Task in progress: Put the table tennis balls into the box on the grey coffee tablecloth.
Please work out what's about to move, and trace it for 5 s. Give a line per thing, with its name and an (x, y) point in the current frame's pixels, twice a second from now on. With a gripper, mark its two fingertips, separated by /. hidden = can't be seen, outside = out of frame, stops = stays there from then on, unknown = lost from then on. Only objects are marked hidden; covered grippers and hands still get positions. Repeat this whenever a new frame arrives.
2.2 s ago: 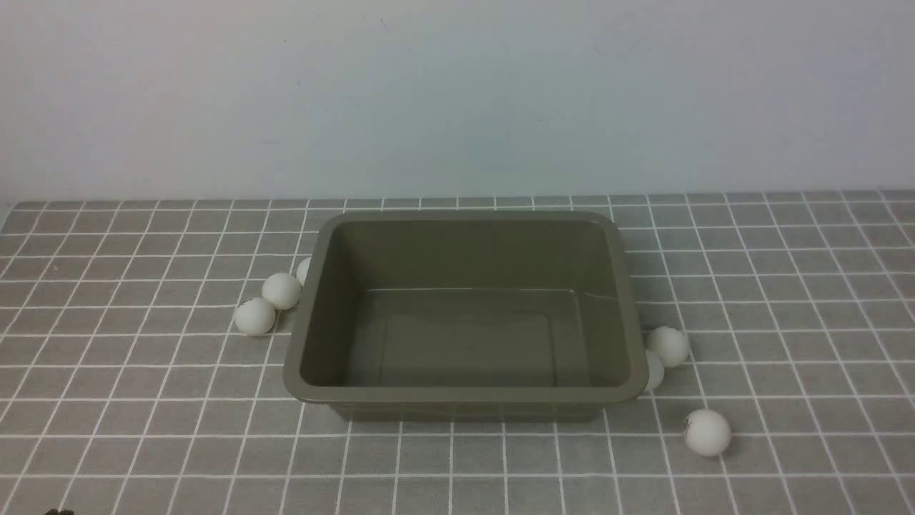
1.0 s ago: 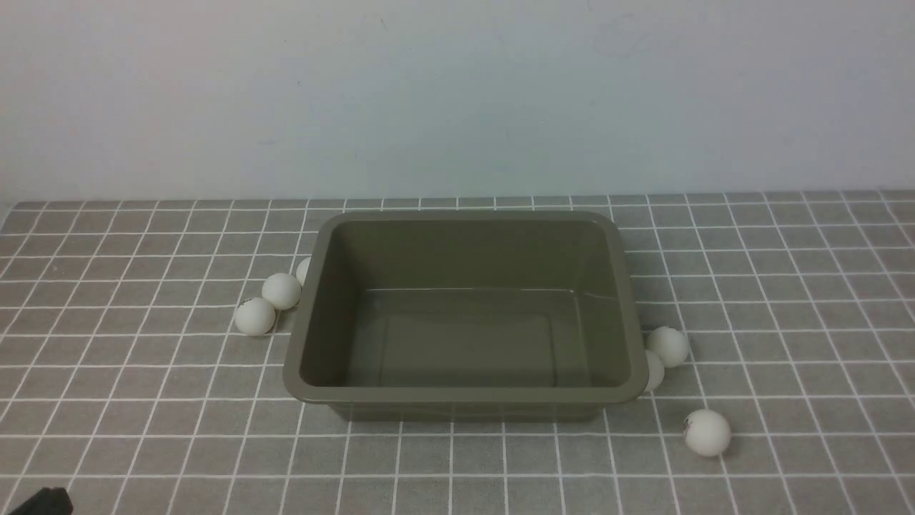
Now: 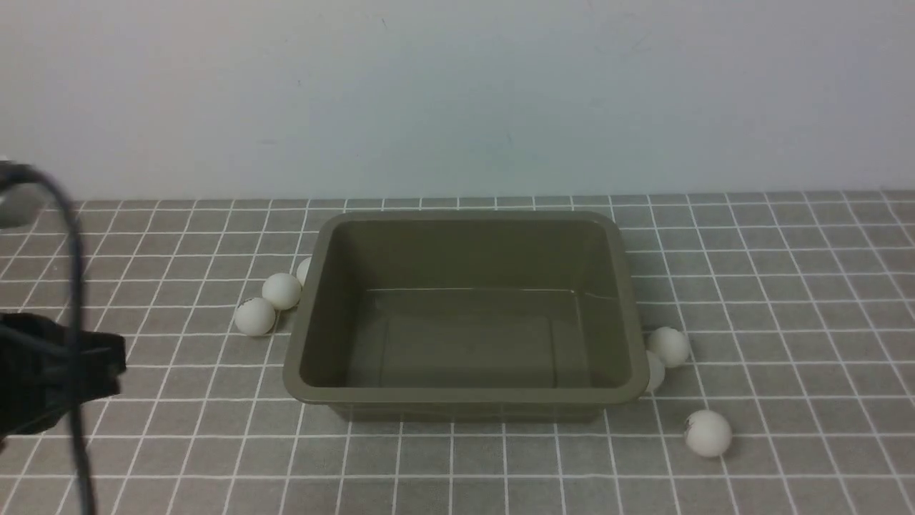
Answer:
white table tennis ball: (254, 316) (254, 316) (254, 316) (232, 325) (302, 284) (386, 313) (443, 355) (481, 363) (516, 368) (504, 355) (485, 347)
white table tennis ball: (282, 290) (282, 290) (282, 290) hidden (282, 290) (282, 292) (283, 293) (284, 293) (283, 293) (249, 256) (319, 272)
white table tennis ball: (708, 432) (708, 432) (708, 432) (708, 432) (708, 432) (708, 433) (713, 417) (663, 373) (575, 318) (573, 322) (570, 331)
robot's left gripper: (98, 342)/(98, 342) (203, 301)/(203, 301) (226, 304)/(275, 309) (237, 323)/(268, 328) (239, 237)/(276, 243) (366, 283)/(416, 299) (202, 219)/(203, 219) (260, 262)/(277, 266) (269, 279)/(310, 292) (235, 289)/(264, 300) (327, 238)/(358, 247)
robot's right gripper: outside outside outside outside (868, 380)/(875, 380) (743, 410)/(799, 404) (680, 432)/(717, 425) (587, 230)/(625, 221) (534, 240)/(599, 224) (652, 264)/(706, 247) (672, 318)/(726, 315)

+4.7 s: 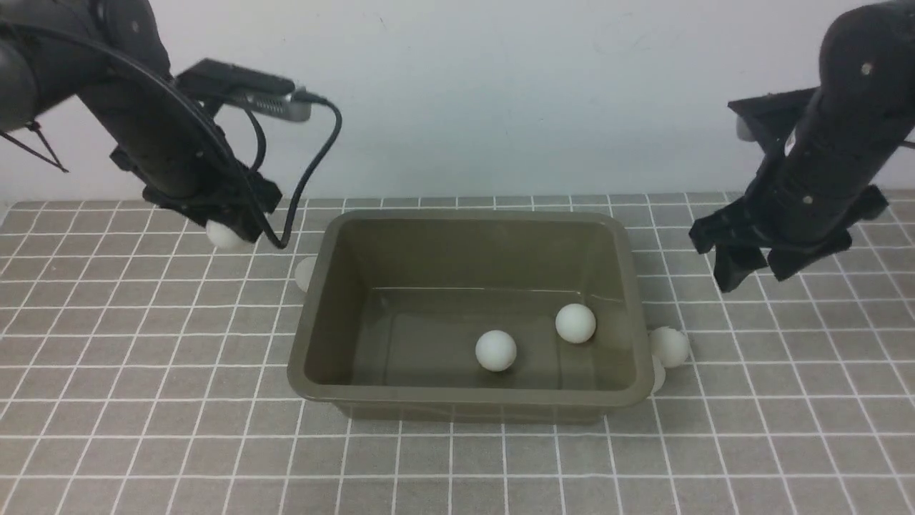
white table tennis ball: (496, 351) (478, 345) (440, 343) (451, 358) (454, 366) (446, 363) (432, 360) (419, 357) (413, 356) (413, 356) (392, 369)
white table tennis ball: (226, 230) (382, 300) (486, 352) (503, 366) (498, 386) (498, 386) (497, 387) (495, 391) (463, 388) (440, 379) (448, 382)
white table tennis ball: (313, 275) (307, 276) (307, 276) (304, 280) (298, 282) (270, 239) (292, 268) (330, 321) (339, 352) (330, 355) (350, 355)
white table tennis ball: (575, 323) (568, 336) (569, 339) (565, 332) (525, 350) (489, 353) (472, 348) (458, 343) (448, 336) (449, 330) (395, 306)
white table tennis ball: (669, 346) (669, 346) (703, 335) (593, 300) (578, 324) (578, 336) (556, 336) (530, 335) (516, 338) (510, 333) (452, 340)
white table tennis ball: (643, 370) (643, 370) (646, 375) (646, 375) (646, 375) (648, 377) (648, 378) (647, 379) (688, 342) (570, 278) (509, 300)
olive green plastic box: (472, 313) (472, 315) (473, 315) (472, 314) (476, 314) (478, 315) (459, 314) (436, 313) (432, 312) (432, 312) (443, 313)
robot's left gripper: (225, 220)/(259, 230) (368, 273)/(405, 285) (271, 163)/(272, 163) (245, 232)/(265, 233) (288, 269)/(330, 277) (265, 265)/(294, 273) (389, 214)/(416, 224) (334, 284)/(383, 299) (290, 175)/(290, 175) (247, 278)/(247, 278) (258, 245)/(258, 245)
robot's right gripper: (721, 284)/(767, 276) (655, 331)/(709, 330) (682, 327)/(719, 327) (581, 241)/(623, 238) (596, 247)/(662, 228) (718, 251)/(759, 241) (718, 338)/(732, 338) (622, 369)/(678, 364) (658, 347)/(695, 344) (544, 274)/(583, 267) (640, 185)/(670, 175)

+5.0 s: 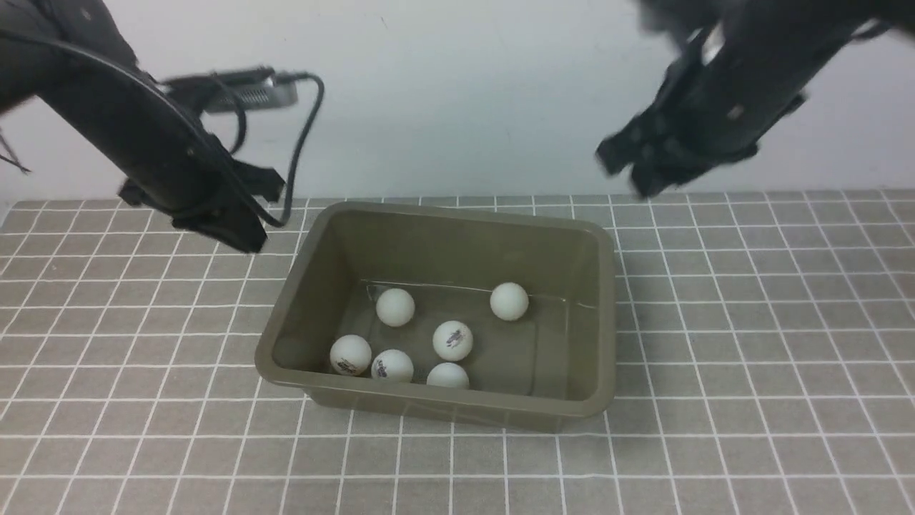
white table tennis ball: (392, 369) (373, 375) (375, 377) (387, 376) stops
white table tennis ball: (448, 382) (470, 385) (483, 386) (487, 386) (480, 385) stops
white table tennis ball: (395, 306) (366, 313) (358, 318) stops
white table tennis ball: (452, 340) (422, 357) (415, 360) (424, 355) (434, 358) (442, 361) stops
white table tennis ball: (509, 300) (485, 296) (490, 296) (507, 298) (502, 298) (497, 299) (486, 299) (495, 300) stops
robot's left gripper: (258, 245)/(258, 245) (158, 47)/(158, 47) (145, 23)/(145, 23) (99, 247)/(99, 247) (97, 318)/(97, 318) outside outside stops
robot's right gripper: (640, 185)/(670, 175) outside outside outside outside outside outside outside outside outside outside

